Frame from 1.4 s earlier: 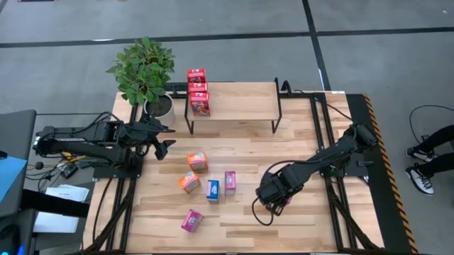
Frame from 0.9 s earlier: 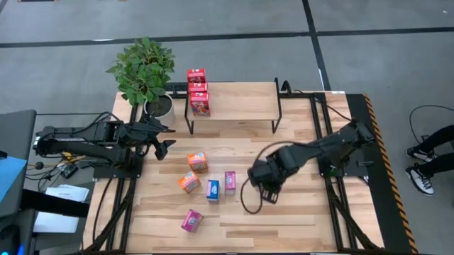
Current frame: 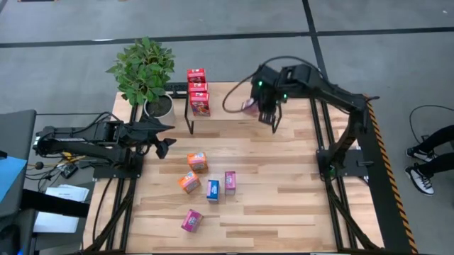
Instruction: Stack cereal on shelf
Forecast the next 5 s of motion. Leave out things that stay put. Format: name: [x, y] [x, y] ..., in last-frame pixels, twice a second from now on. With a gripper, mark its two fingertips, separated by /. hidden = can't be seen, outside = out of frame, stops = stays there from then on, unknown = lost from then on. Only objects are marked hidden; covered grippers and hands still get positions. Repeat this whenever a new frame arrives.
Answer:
purple cereal box: [252, 108] [256, 102] [261, 97] [264, 93] [264, 93] [264, 93] [264, 93] [263, 92] [257, 90] [244, 87] [231, 84]
robot's right gripper: [260, 109]/[262, 102] [260, 94]/[261, 85] [257, 94]/[258, 83] [254, 87]/[256, 74] [278, 89]/[284, 78] [273, 103]/[280, 92] [268, 100]/[274, 91] [262, 101]/[266, 91] [259, 95]/[262, 89] [251, 87]/[254, 81] [230, 82]/[231, 75]

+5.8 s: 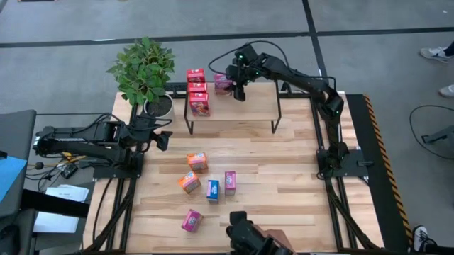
purple cereal box: [230, 183] [230, 183] [230, 183] [230, 183] [230, 183] hidden hidden [229, 178] [229, 171] stops
robot's left gripper: [162, 125]/[172, 132] [162, 124]/[172, 131] [162, 124]/[172, 131] [162, 124]/[172, 133] [165, 128]/[173, 139] [166, 132]/[173, 144] [165, 132]/[171, 145] [164, 131]/[171, 143] stops
robot's right gripper: [225, 90]/[225, 83] [226, 92]/[226, 83] [230, 89]/[231, 77] [259, 105]/[262, 95] [248, 163]/[247, 149] [236, 186]/[229, 172] [239, 188]/[227, 178] [234, 179]/[228, 166] [237, 174]/[246, 164] [241, 176]/[252, 168] [240, 172]/[251, 163]

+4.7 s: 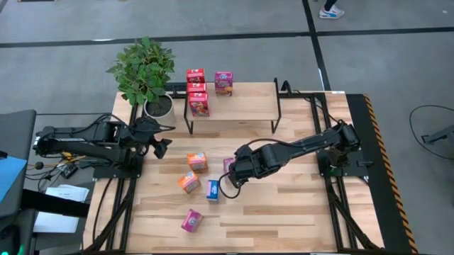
robot's right gripper: [240, 173]/[251, 165] [238, 170]/[249, 162] [231, 167]/[243, 159] [227, 170]/[241, 161] [221, 166]/[235, 159] [222, 174]/[235, 167] [224, 173]/[235, 166] [226, 173]/[232, 168] [227, 159]/[232, 152] [229, 117]/[232, 108] [231, 98]/[233, 90]

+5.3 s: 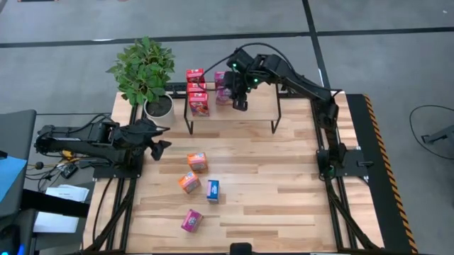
robot's left gripper: [163, 133]/[171, 143] [162, 131]/[171, 140] [161, 130]/[170, 138] [160, 130]/[169, 139] [160, 130]/[169, 139] [159, 130]/[168, 139] [159, 131]/[168, 140] [159, 129]/[169, 138] [158, 128]/[168, 135] stops
robot's right gripper: [230, 99]/[230, 90] [230, 99]/[231, 88] [229, 97]/[230, 86] [232, 98]/[233, 87] [233, 97]/[234, 86] [237, 98]/[238, 84] [249, 96]/[252, 83] [263, 96]/[267, 86] [241, 101]/[247, 90] [238, 102]/[244, 91] [234, 97]/[240, 85]

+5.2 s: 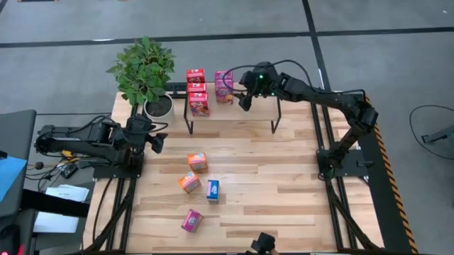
robot's left gripper: [157, 126]/[168, 134] [160, 126]/[170, 134] [159, 114]/[167, 123] [156, 111]/[164, 121] [155, 125]/[158, 137] [146, 126]/[150, 138] [143, 127]/[147, 139] [141, 124]/[147, 134] stops
robot's right gripper: [233, 95]/[239, 83] [236, 87]/[242, 75] [232, 78]/[237, 61] [208, 131]/[209, 113] [206, 153]/[208, 135] [196, 193]/[194, 174] [188, 226]/[179, 210] [194, 232]/[182, 219] [197, 227]/[186, 215] [197, 225]/[186, 213] [197, 223]/[186, 210]

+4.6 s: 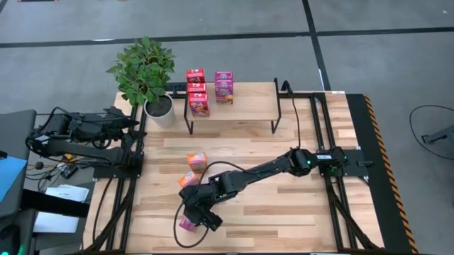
purple cereal box: [189, 220] [191, 221] [192, 221] [195, 211] [208, 153] [222, 112] [234, 106] [255, 106] [238, 107] [227, 107] [225, 105]
robot's left gripper: [141, 123]/[147, 133] [140, 122]/[147, 132] [140, 121]/[147, 132] [140, 121]/[147, 132] [140, 122]/[147, 131] [140, 120]/[147, 130] [139, 118]/[146, 128] [138, 117]/[146, 127] [136, 113]/[145, 122] stops
robot's right gripper: [195, 225]/[185, 212] [197, 222]/[187, 209] [198, 220]/[189, 210] [197, 220]/[190, 210] [199, 161]/[197, 148] [228, 109]/[230, 99] [236, 105]/[237, 96] [258, 102]/[259, 93] [243, 110]/[244, 101] [229, 107]/[232, 97] [228, 102]/[230, 92]

